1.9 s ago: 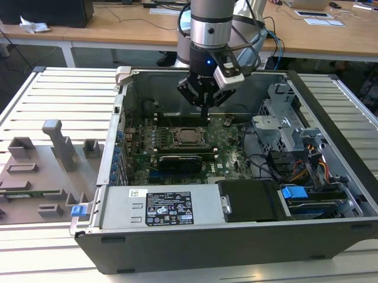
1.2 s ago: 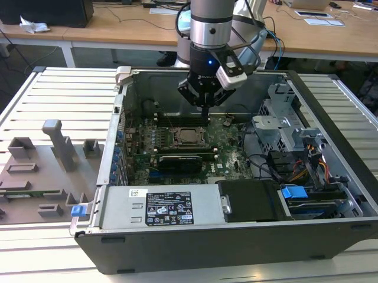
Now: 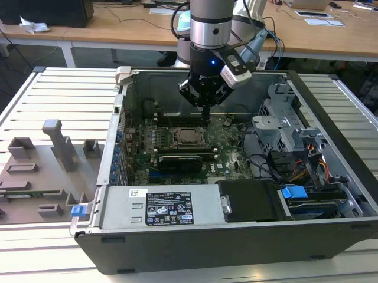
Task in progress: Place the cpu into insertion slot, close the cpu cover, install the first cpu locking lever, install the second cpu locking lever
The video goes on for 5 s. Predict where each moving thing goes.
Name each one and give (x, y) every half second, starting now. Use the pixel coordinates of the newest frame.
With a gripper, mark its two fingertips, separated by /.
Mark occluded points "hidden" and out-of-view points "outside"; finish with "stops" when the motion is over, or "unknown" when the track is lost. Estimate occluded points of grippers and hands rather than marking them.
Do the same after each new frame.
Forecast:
gripper: (205, 119)/(205, 119) (204, 119)/(204, 119) (201, 119)/(200, 119) (200, 119)/(200, 119) (195, 119)/(195, 119) (189, 119)/(189, 119) (183, 119)/(183, 119) (180, 119)/(179, 119) (175, 119)/(174, 119) (171, 119)/(171, 119) (171, 118)/(170, 118)

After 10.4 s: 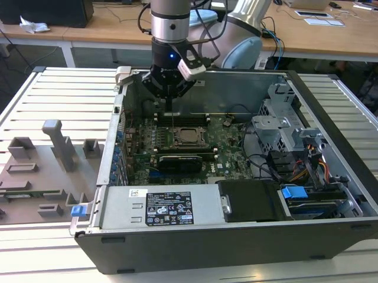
metal CPU locking lever: (172, 119) (174, 119) (180, 121) (185, 122) stops
gripper: (169, 111)/(169, 111) (171, 111)/(171, 111) (173, 112)/(173, 112) (175, 112)/(175, 112) (176, 113)/(176, 113) (176, 114)/(176, 114) (176, 117)/(176, 117) (176, 119)/(176, 119) (176, 120)/(175, 120) (176, 119)/(176, 119) (180, 120)/(180, 120)

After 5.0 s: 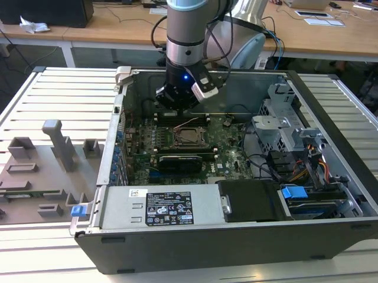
gripper: (180, 120)/(180, 120) (184, 121)/(184, 121) (188, 122)/(188, 122) (194, 123)/(194, 123) stops

